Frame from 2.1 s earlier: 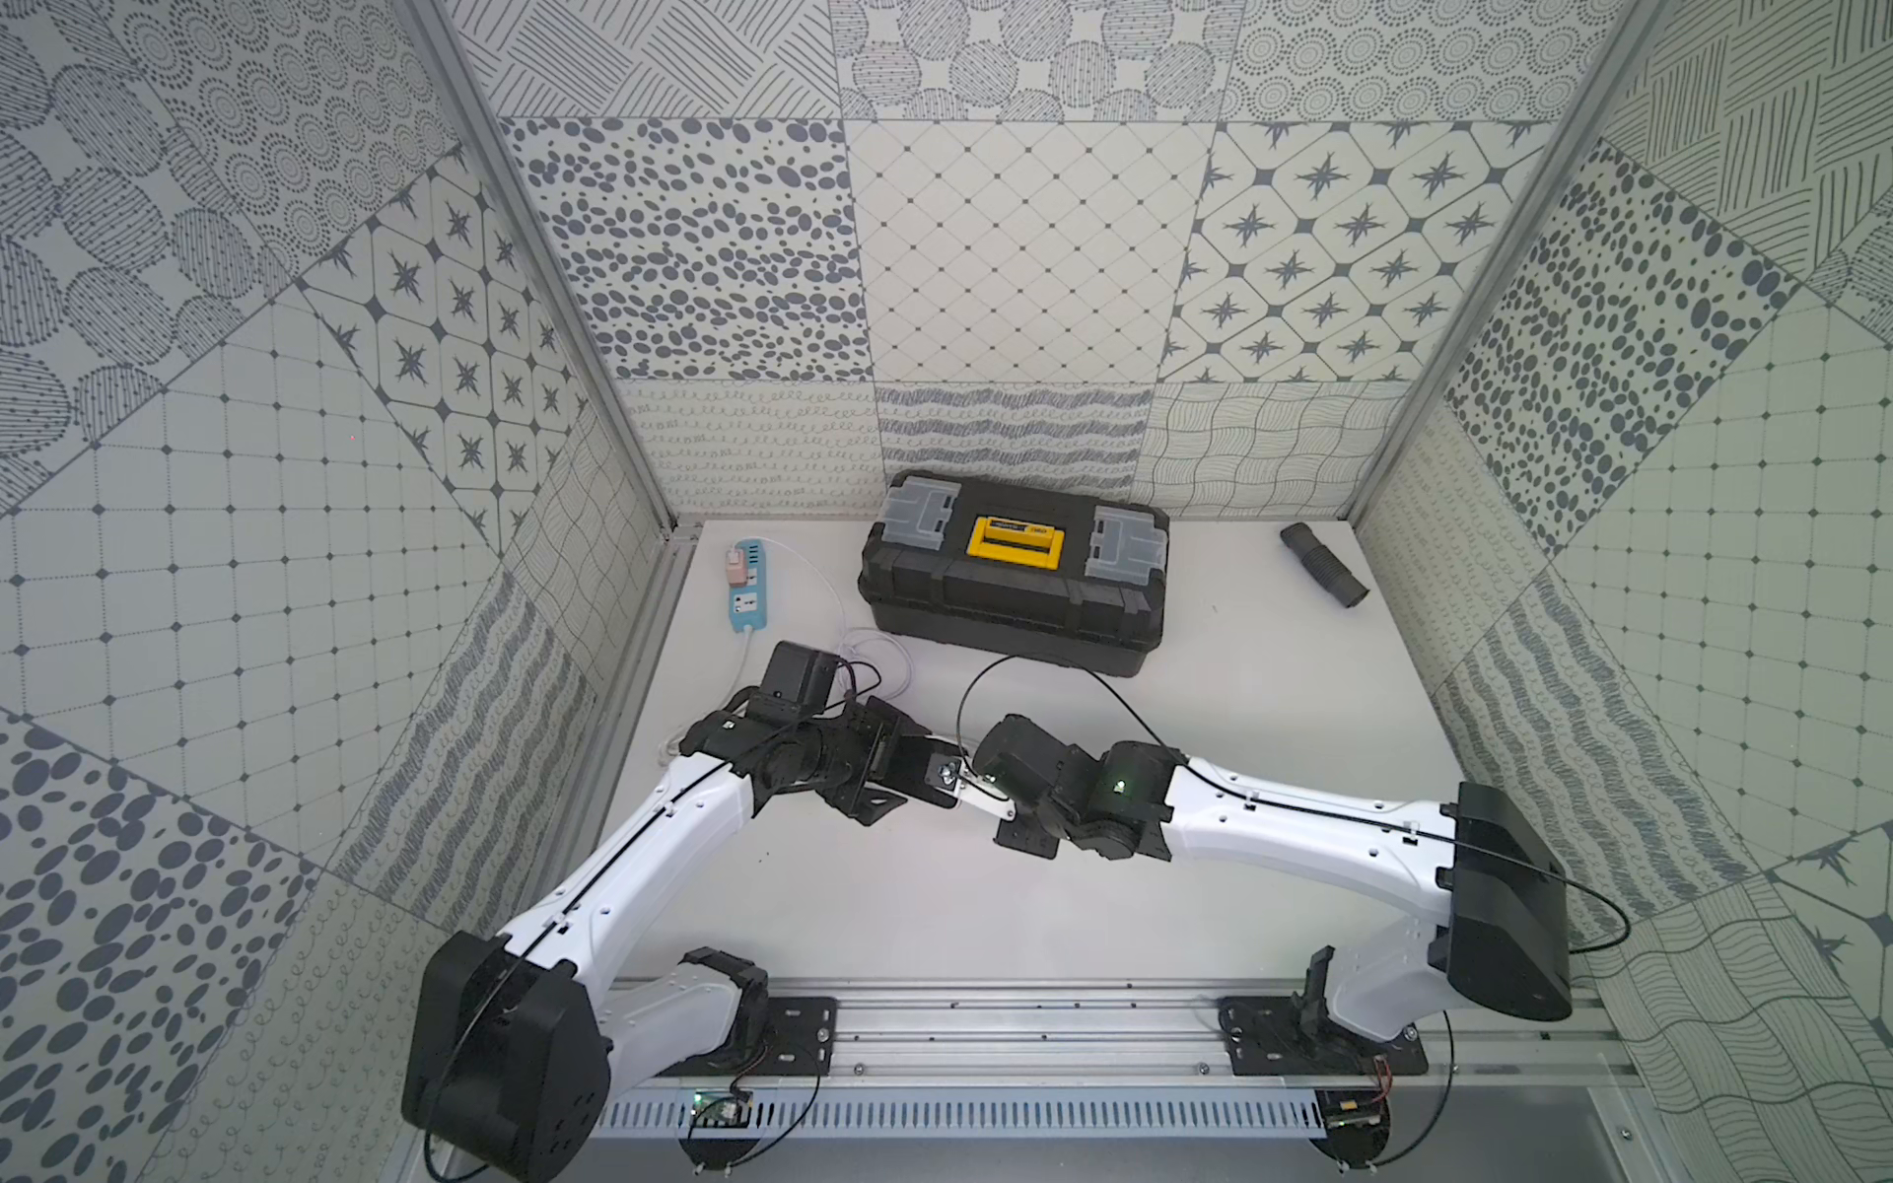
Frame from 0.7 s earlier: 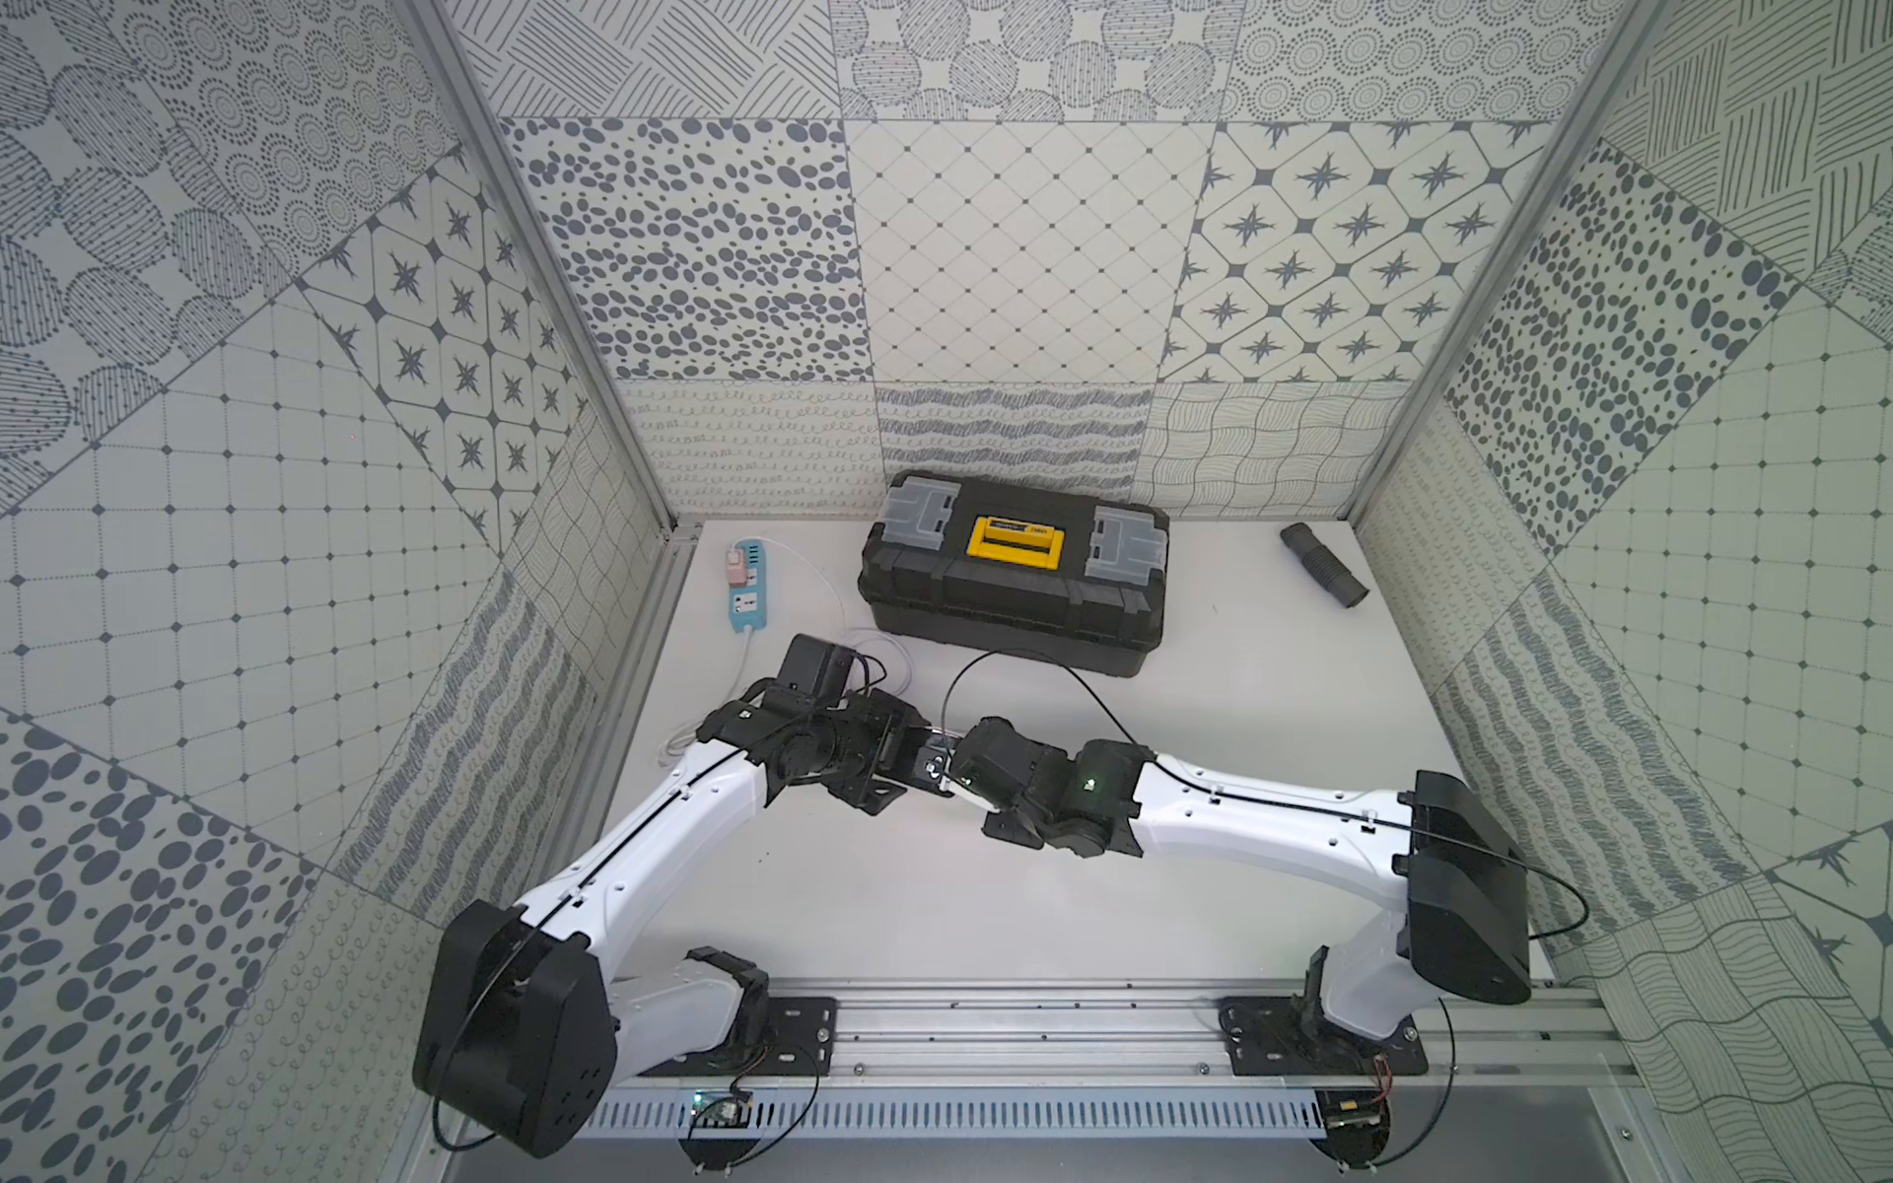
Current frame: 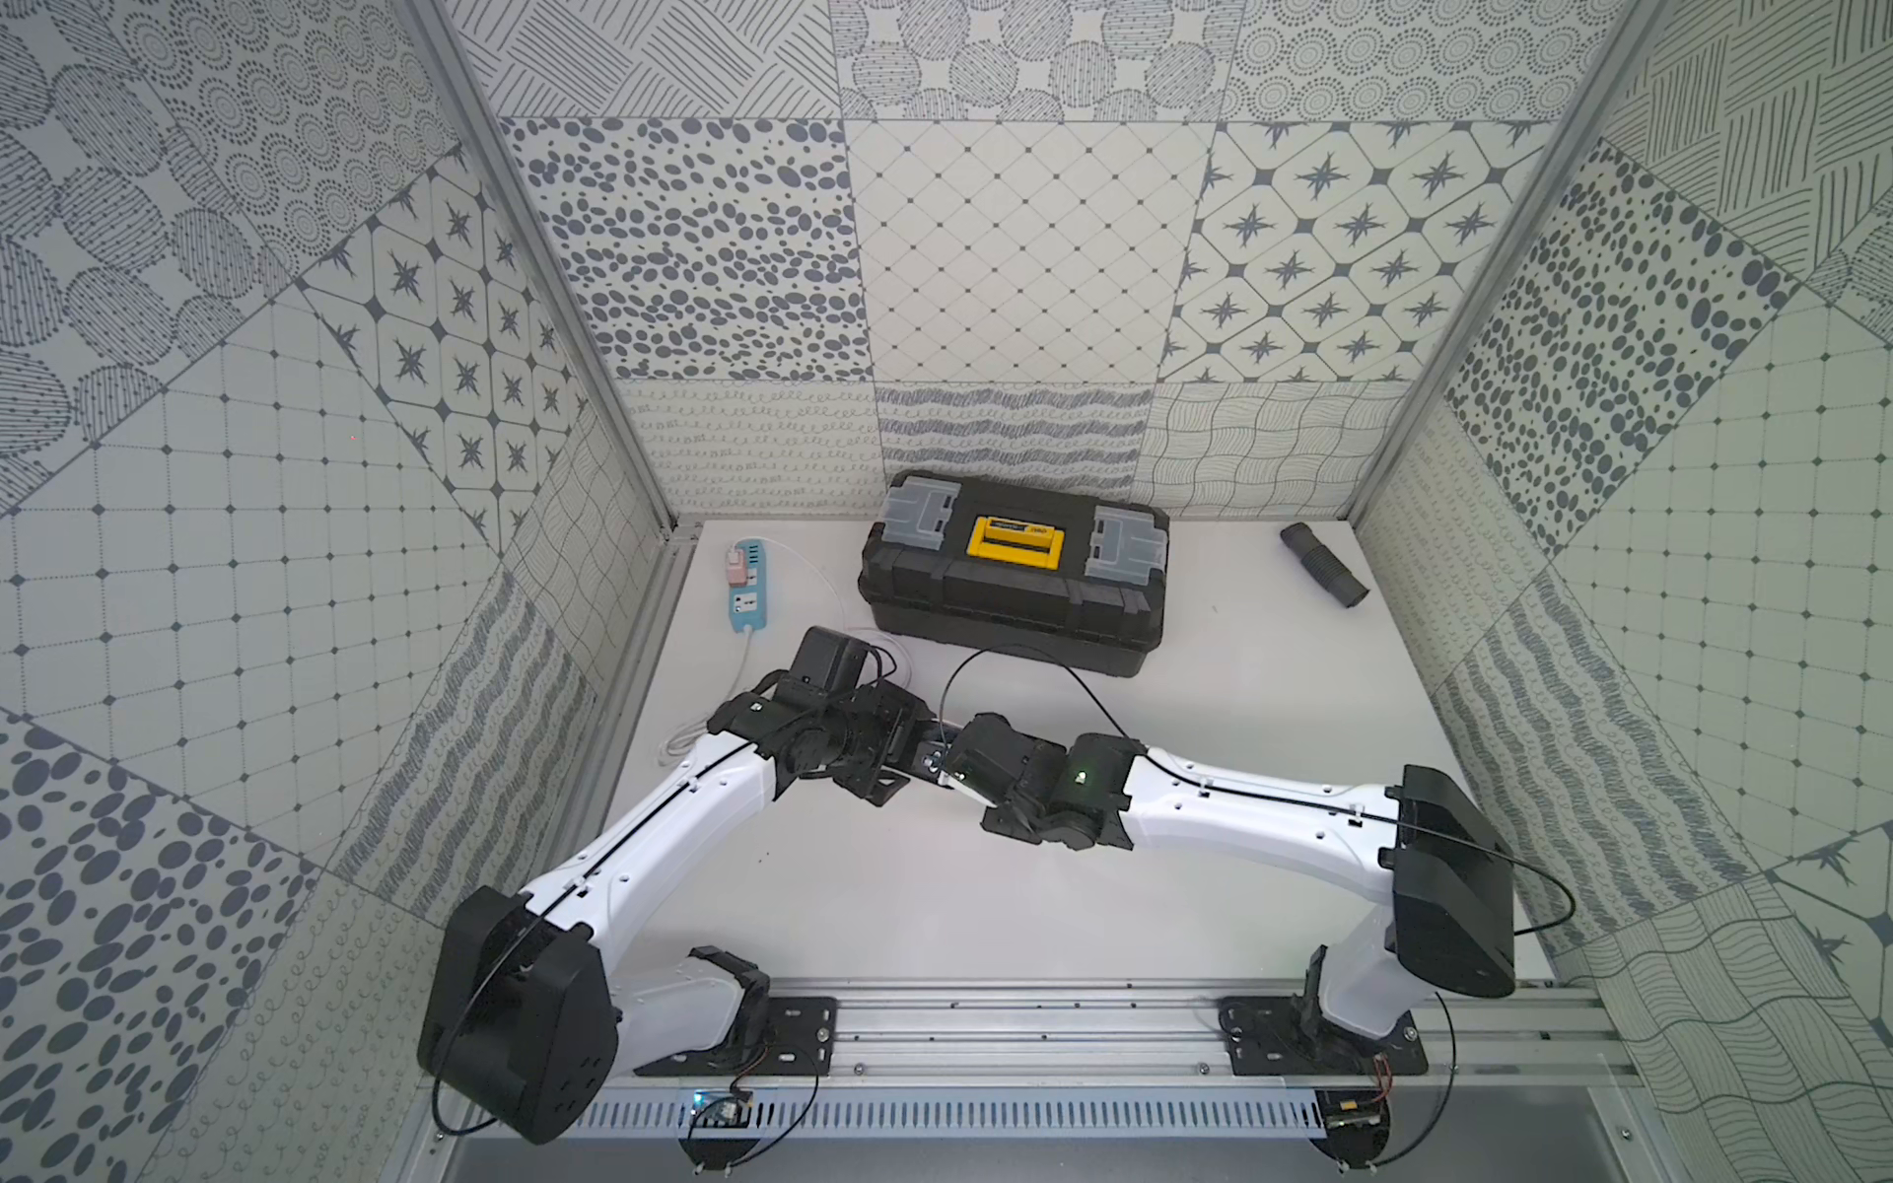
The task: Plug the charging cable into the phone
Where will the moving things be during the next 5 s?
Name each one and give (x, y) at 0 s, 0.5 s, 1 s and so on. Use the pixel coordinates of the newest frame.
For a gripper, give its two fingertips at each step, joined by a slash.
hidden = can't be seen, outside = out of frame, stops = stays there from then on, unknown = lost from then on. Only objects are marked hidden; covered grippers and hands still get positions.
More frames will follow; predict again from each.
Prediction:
black smartphone: (917, 745) (921, 743) (925, 741) (929, 738) (932, 734) (936, 730) (940, 725) (945, 720) stops
robot's left gripper: (909, 776)/(933, 716) (912, 777)/(938, 718) (921, 770)/(944, 712) (919, 764)/(939, 704) (916, 750)/(929, 688) (933, 764)/(939, 701) (950, 763)/(948, 701) stops
robot's right gripper: (1000, 776)/(1001, 771) (1003, 775)/(1005, 770) (997, 768)/(998, 764) (1012, 756)/(1014, 751) (1005, 751)/(1007, 746) (1015, 739)/(1016, 734) (1035, 741)/(1036, 736) stops

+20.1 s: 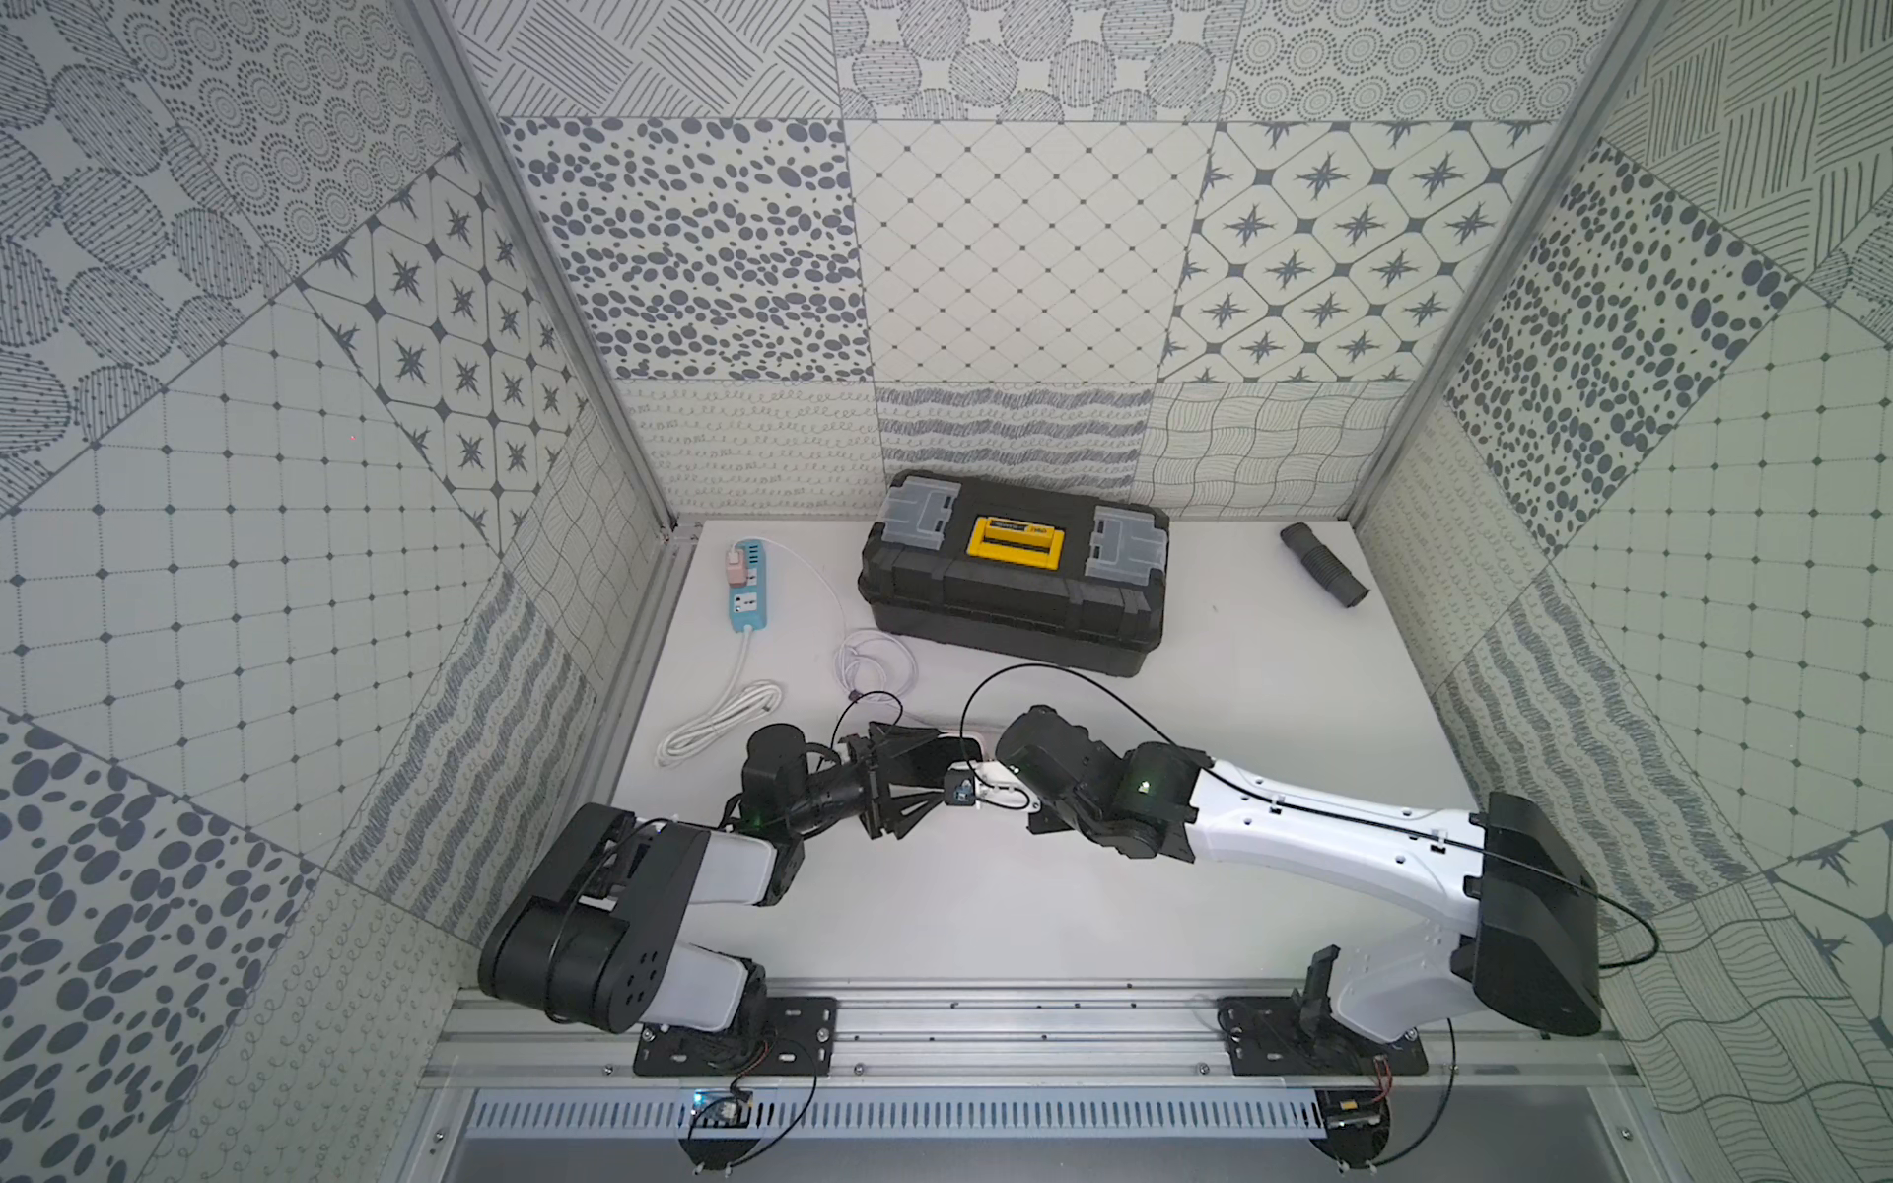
black smartphone: (938, 763) (936, 770) (935, 778) (937, 784) (941, 790) (938, 783) (931, 765) (924, 747) (911, 772) (905, 793) (914, 799)
robot's left gripper: (946, 792)/(939, 735) (946, 793)/(939, 735) (944, 807)/(937, 749) (944, 815)/(939, 756) (948, 821)/(944, 762) (948, 821)/(944, 762) (947, 824)/(943, 764) (952, 765)/(952, 704) (903, 802)/(915, 738) (895, 824)/(912, 760) (909, 829)/(920, 764)
robot's right gripper: (1026, 760)/(1026, 755) (1018, 752)/(1018, 747) (1036, 773)/(1036, 768) (1031, 790)/(1031, 785) (1030, 794)/(1029, 789) (1029, 799)/(1028, 793) (1030, 788)/(1029, 783) (1027, 774)/(1027, 769) (1042, 768)/(1042, 763) (1036, 786)/(1036, 781) (1011, 785)/(1011, 780)

